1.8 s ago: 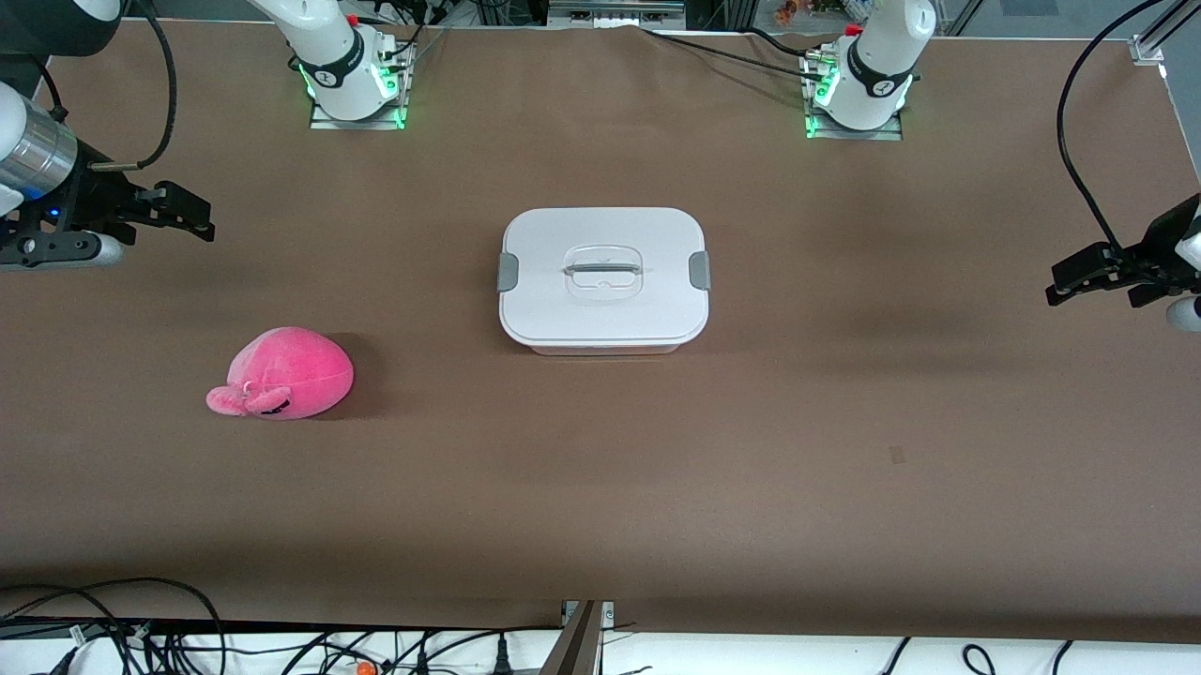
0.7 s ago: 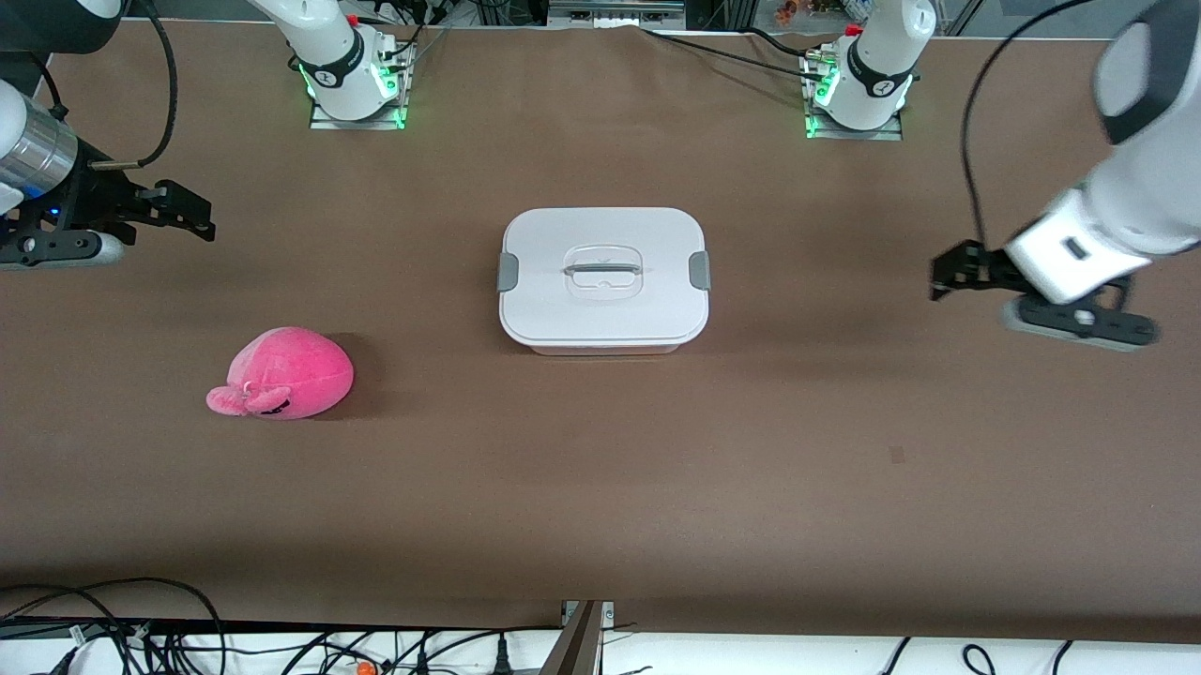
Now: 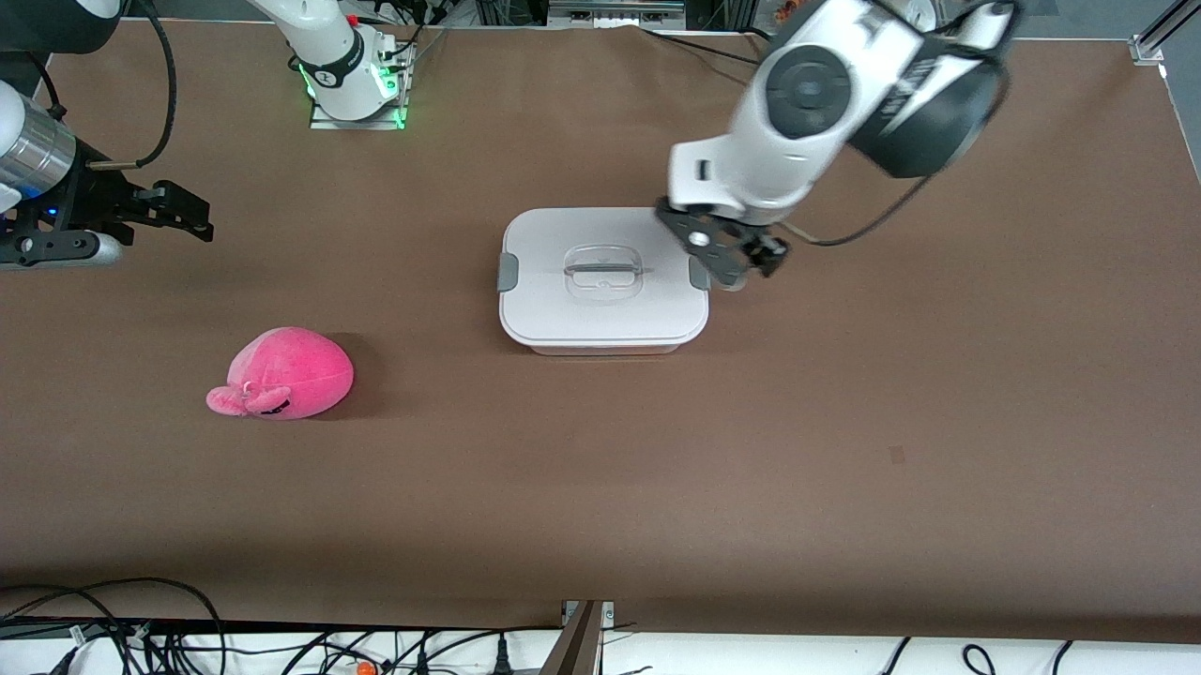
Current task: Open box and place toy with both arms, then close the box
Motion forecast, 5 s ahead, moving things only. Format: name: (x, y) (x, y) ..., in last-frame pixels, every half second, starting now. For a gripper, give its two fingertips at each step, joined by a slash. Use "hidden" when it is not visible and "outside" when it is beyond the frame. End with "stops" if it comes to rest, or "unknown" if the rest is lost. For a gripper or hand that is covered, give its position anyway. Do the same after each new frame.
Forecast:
white lid with grey handle: (604, 276) (604, 276) (604, 276) (604, 275) (605, 274) (645, 294) (685, 315) (733, 339) (916, 360) (1051, 347) (1072, 340)
robot's left gripper: (703, 219)/(749, 264) (631, 235)/(650, 286) (599, 247)/(606, 295) (593, 244)/(605, 290) (596, 246)/(603, 269) (599, 255)/(600, 259) (604, 250)/(605, 254) (725, 325)/(729, 329) (924, 353)/(928, 356) (1082, 333)/(1087, 336) (1092, 328)/(1097, 331)
robot's right gripper: (134, 238)/(207, 235) (135, 238)/(208, 235) (135, 238)/(208, 235) (135, 238)/(208, 235) (135, 238)/(208, 235) (135, 238)/(208, 235) (136, 238)/(209, 235) (140, 240)/(213, 237) (143, 245)/(215, 242) (147, 257)/(218, 255) (183, 314)/(247, 312)

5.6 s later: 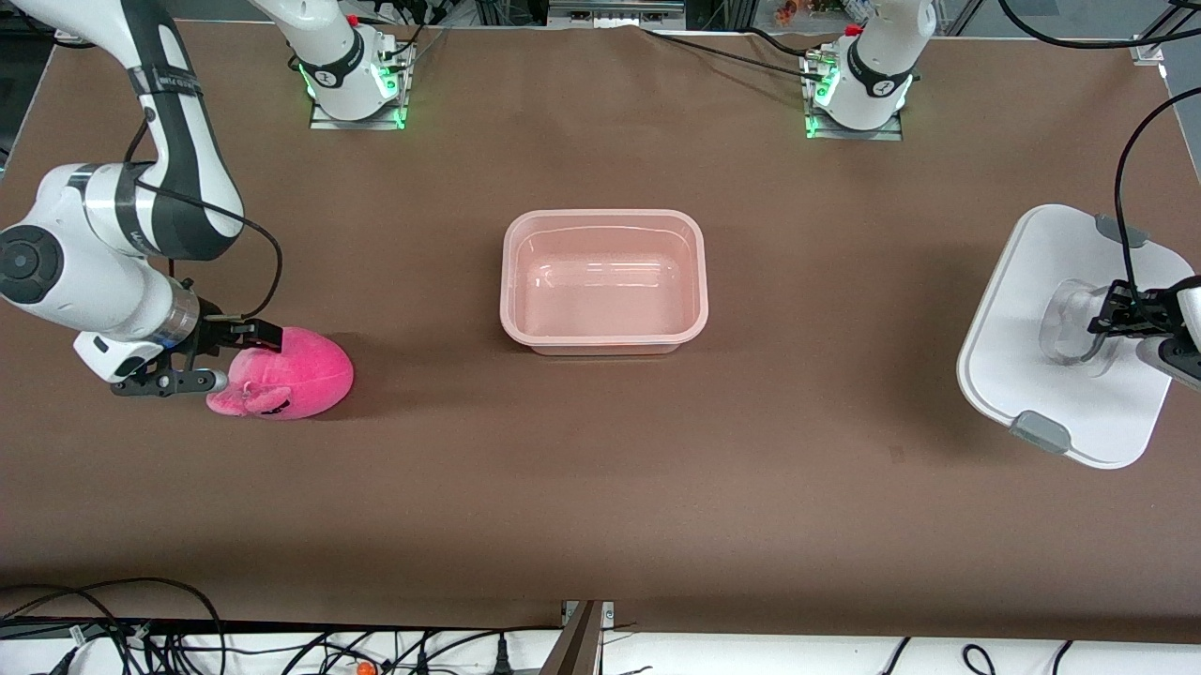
white lid with grey handle: (1077, 336) (1072, 336) (1072, 336) (1069, 336) (1068, 336) (1068, 336) (1067, 336) (1066, 336) (1062, 336) (1047, 337) (1041, 335)
pink plush toy: (285, 373) (285, 373) (285, 373) (281, 370) (318, 349) (400, 306) (475, 279) (533, 272) (565, 269) (570, 283) (587, 290)
robot's left gripper: (1097, 326)/(1102, 329) (1092, 326)/(1097, 329) (1091, 326)/(1096, 328) (1088, 326)/(1093, 329) (1087, 326)/(1092, 329) (1087, 326)/(1092, 329) (1087, 326)/(1092, 329) (1085, 326)/(1090, 329) (1084, 326)/(1088, 329) (1067, 327)/(1072, 330) (1064, 324)/(1069, 327)
robot's right gripper: (218, 351)/(275, 348) (238, 360)/(289, 357) (257, 362)/(281, 360) (254, 363)/(264, 362) (283, 344)/(289, 342) (380, 298)/(386, 295) (468, 249)/(472, 244) (534, 254)/(536, 249) (565, 252)/(566, 247) (573, 270)/(574, 265) (577, 293)/(585, 260)

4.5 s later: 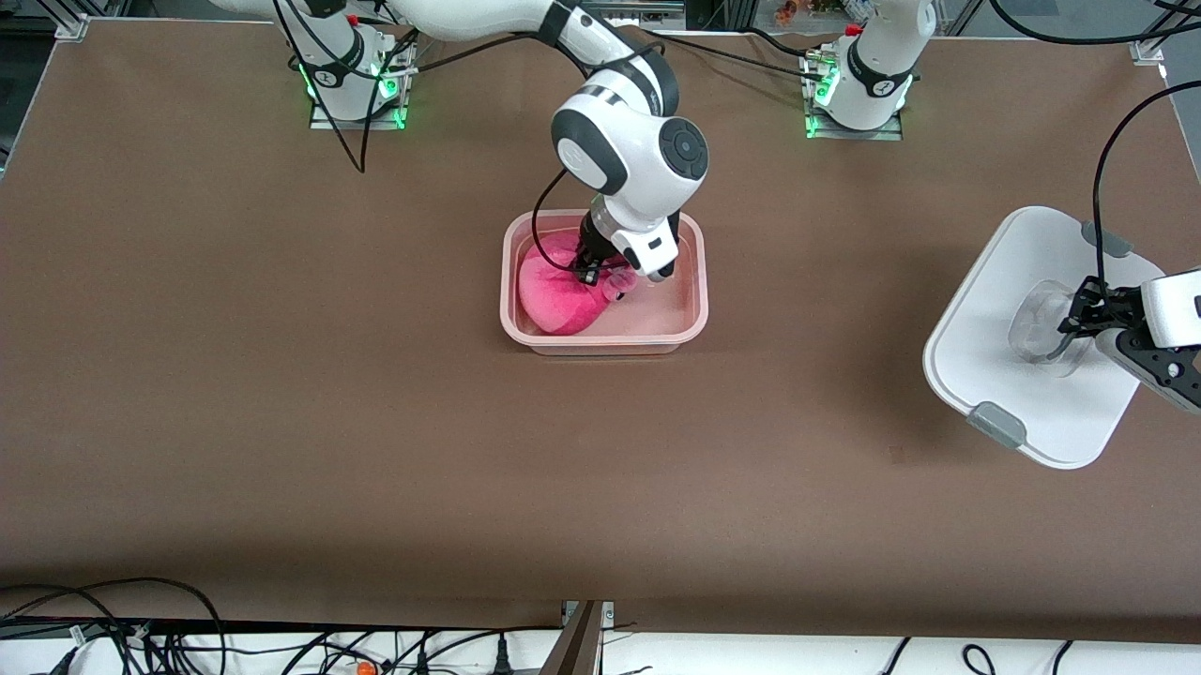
white lid with grey handle: (1047, 337) (1041, 335) (1006, 331) (876, 317) (754, 290) (632, 263) (606, 265) (601, 274) stops
pink plush toy: (570, 283) (587, 290) (617, 292) (617, 292) (617, 292) (617, 292) (617, 292) hidden hidden hidden hidden
robot's left gripper: (1067, 327)/(1072, 330) (1064, 324)/(1069, 327) (1033, 323)/(1037, 327) (889, 309)/(891, 314) (704, 272)/(704, 276) (633, 250)/(633, 254) (601, 251)/(601, 255) (596, 261)/(596, 265) stops
robot's right gripper: (573, 269)/(574, 265) (577, 293)/(585, 260) (533, 327)/(559, 279) (383, 316)/(439, 267) (274, 244)/(349, 211) (201, 208)/(280, 201) (91, 234)/(166, 233) (116, 228)/(190, 232) (116, 227)/(189, 231) (125, 227)/(199, 230) (126, 227)/(200, 230)

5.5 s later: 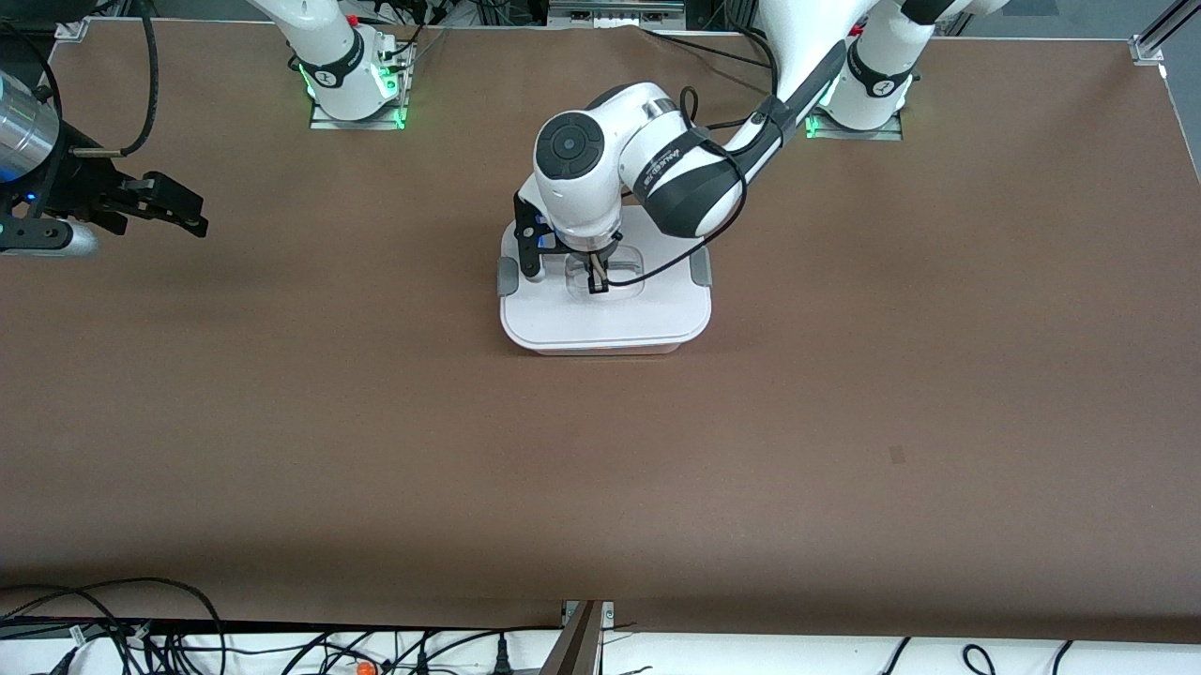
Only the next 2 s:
robot's left gripper: (598, 259)/(600, 279) (621, 257)/(645, 312) (758, 338)/(811, 386) (948, 383)/(1030, 417) (1093, 329)/(1172, 330)

